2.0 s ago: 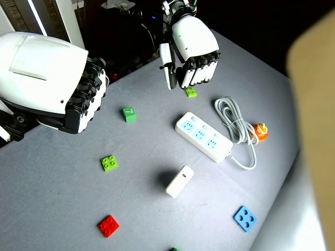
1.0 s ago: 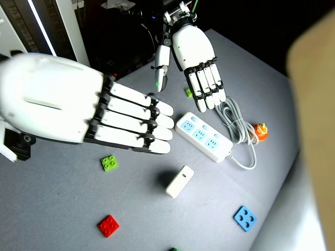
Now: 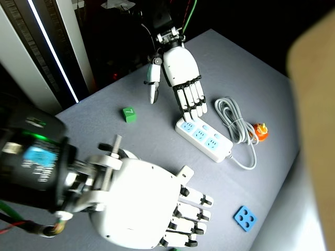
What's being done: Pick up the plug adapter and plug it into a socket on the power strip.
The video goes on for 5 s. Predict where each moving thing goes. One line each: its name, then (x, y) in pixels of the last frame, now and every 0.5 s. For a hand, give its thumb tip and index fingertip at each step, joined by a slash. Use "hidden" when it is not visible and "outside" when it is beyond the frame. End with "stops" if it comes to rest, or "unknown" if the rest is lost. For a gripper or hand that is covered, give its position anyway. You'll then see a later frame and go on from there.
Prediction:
left robot hand: (150, 169)/(213, 202) (158, 170)/(212, 196) (167, 170)/(211, 190) (172, 171)/(213, 188) (172, 175)/(213, 193) (172, 176)/(211, 193) (174, 177)/(201, 190) (174, 177)/(191, 186) (174, 178)/(189, 187) (199, 170)/(215, 179) (207, 160)/(222, 171)
right robot hand: (153, 103)/(188, 122) (151, 106)/(187, 125) (149, 110)/(185, 128) (148, 110)/(185, 129) stops

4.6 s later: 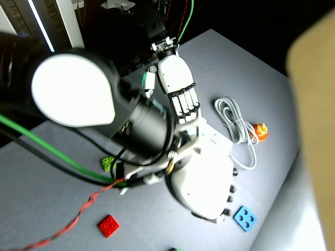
left robot hand: (205, 168)/(221, 177) (207, 158)/(223, 169) (209, 148)/(224, 162) (211, 139)/(226, 155) (211, 136)/(226, 152) (210, 135)/(225, 150) (209, 136)/(224, 151) (208, 136)/(223, 152) stops

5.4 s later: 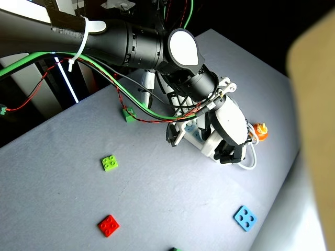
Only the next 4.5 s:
left robot hand: (206, 137)/(222, 149) (206, 137)/(222, 149) (206, 137)/(223, 149) (207, 133)/(231, 148) (208, 129)/(239, 147) (205, 126)/(239, 146) (182, 128)/(208, 142) (160, 130)/(177, 139) (146, 130)/(157, 136) (144, 128)/(156, 134)
right robot hand: (146, 110)/(183, 127) (146, 110)/(183, 127) (146, 110)/(183, 127) (146, 109)/(182, 127) (146, 109)/(182, 127) (147, 107)/(182, 124) (155, 100)/(182, 110) (163, 94)/(183, 96) (166, 89)/(179, 87) (163, 88)/(174, 86)

